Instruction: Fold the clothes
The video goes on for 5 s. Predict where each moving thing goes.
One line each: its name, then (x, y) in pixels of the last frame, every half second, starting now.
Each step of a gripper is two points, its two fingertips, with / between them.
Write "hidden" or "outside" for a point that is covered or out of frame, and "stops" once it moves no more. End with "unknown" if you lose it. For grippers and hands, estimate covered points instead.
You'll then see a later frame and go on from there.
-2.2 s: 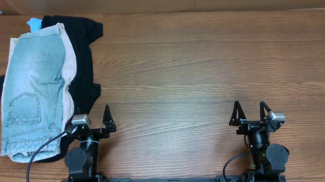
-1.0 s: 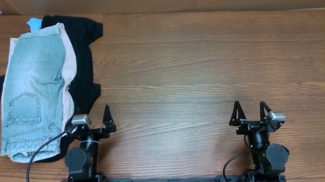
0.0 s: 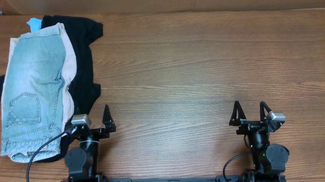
light blue denim shorts: (34, 92) (34, 92) (34, 92) (34, 92) (34, 92) (34, 92) (34, 92) (34, 92) (34, 90) (56, 80) (131, 78)
robot's left gripper: (80, 109)/(106, 105) (82, 109)/(107, 105) (87, 106)/(113, 106) (80, 96)/(109, 97) (75, 77)/(104, 75) (77, 72)/(103, 70) (42, 83)/(69, 76) (51, 84)/(65, 81) (51, 80)/(51, 80) (78, 65)/(78, 65) (164, 54)/(164, 54)
robot's right gripper: (236, 102)/(260, 102) (237, 100)/(262, 101) (236, 100)/(262, 99) (245, 92)/(275, 89) (243, 71)/(272, 71) (229, 65)/(253, 66) (224, 68)/(246, 71) (225, 69)/(245, 72) (225, 68)/(245, 71) (226, 67)/(246, 72) (256, 74)/(275, 87)

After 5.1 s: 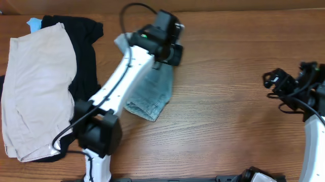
light blue denim shorts: (147, 78) (154, 75) (161, 72) (169, 69) (175, 71) (183, 72) (191, 72) (188, 70) (189, 70) (193, 70) (197, 70)
robot's left gripper: (179, 57)/(179, 57) (176, 45)/(200, 49) (118, 66)/(140, 68) (133, 82)/(139, 83) (160, 76)/(160, 77) (221, 70)/(223, 72) (210, 57)/(231, 71) (121, 36)/(147, 36) (99, 36)/(124, 33) (100, 37)/(125, 34) (135, 45)/(158, 50)
robot's right gripper: (265, 76)/(282, 91) (260, 75)/(277, 87) (232, 72)/(250, 78) (231, 72)/(249, 79) (241, 69)/(259, 77) (279, 70)/(291, 87) (283, 72)/(293, 89) (218, 84)/(237, 86) (178, 112)/(199, 101) (201, 106)/(203, 105) (223, 83)/(223, 83)

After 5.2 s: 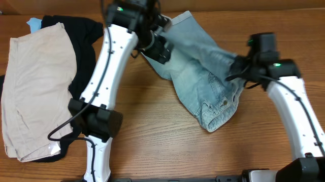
light blue denim shorts: (198, 70) (210, 69) (217, 68) (223, 67) (223, 68) (222, 70) (217, 64) (222, 57) (244, 65) (245, 68) (245, 68)
robot's left gripper: (148, 51)/(170, 61) (196, 84)/(209, 104) (227, 103)/(234, 126) (227, 103)/(234, 125) (228, 115)/(229, 129) (229, 123)/(229, 123) (207, 89)/(207, 89) (139, 32)/(139, 32) (159, 52)/(159, 52) (215, 87)/(222, 99) (223, 94)/(237, 107)
robot's right gripper: (240, 67)/(241, 67) (263, 65)/(264, 65) (274, 68)/(275, 68) (275, 68)/(275, 68) (274, 68)/(275, 69) (274, 69)/(275, 70) (272, 72)/(273, 72) (274, 57)/(274, 58) (287, 50)/(287, 50) (280, 49)/(280, 49) (281, 49)/(281, 49)

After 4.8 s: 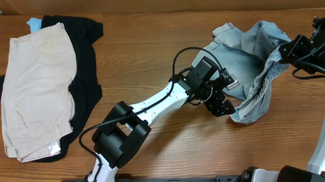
light blue denim shorts: (245, 68) (245, 68) (245, 68) (243, 66) (231, 52) (211, 48) (196, 66) (190, 79) (187, 83) (184, 86) (180, 84)
robot's left gripper: (223, 97)/(234, 110) (226, 94)/(241, 105) (228, 103)/(241, 114) (228, 97)/(228, 97) (190, 54)/(190, 54) (152, 37)/(152, 37) (142, 52)/(142, 52) (155, 78)/(155, 79) (152, 80)/(152, 80) (150, 76)/(150, 76) (148, 70)/(148, 70)
robot's right gripper: (281, 49)/(281, 49) (281, 49)/(281, 49) (282, 49)/(283, 49) (283, 49)/(283, 49) (280, 49)/(280, 49) (268, 43)/(269, 43) (250, 66)/(250, 66) (240, 97)/(254, 106) (212, 105)/(227, 110) (204, 110)/(217, 114) (183, 121)/(200, 122)

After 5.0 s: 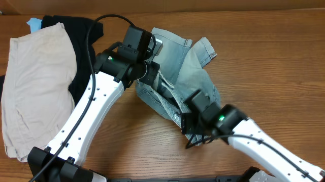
light blue denim shorts: (180, 84) (181, 83) (187, 66) (196, 55) (192, 54) (185, 31) (182, 24) (180, 68) (181, 72) (181, 82) (181, 84)
robot's left gripper: (148, 70)/(148, 70) (148, 70)/(148, 70) (139, 50)/(139, 50) (121, 0)/(121, 0) (108, 14)/(109, 14) outside (122, 17)/(122, 17) (139, 77)/(139, 77) (138, 80)/(147, 82) (140, 74)/(153, 79) (129, 28)/(150, 35)
robot's right gripper: (182, 124)/(199, 124) (203, 132)/(218, 137) (231, 89)/(232, 90) (284, 34)/(284, 34) (273, 51)/(274, 51) outside (246, 19)/(246, 19) (227, 99)/(231, 100) (221, 101)/(235, 107) (212, 94)/(229, 101) (207, 95)/(220, 101)

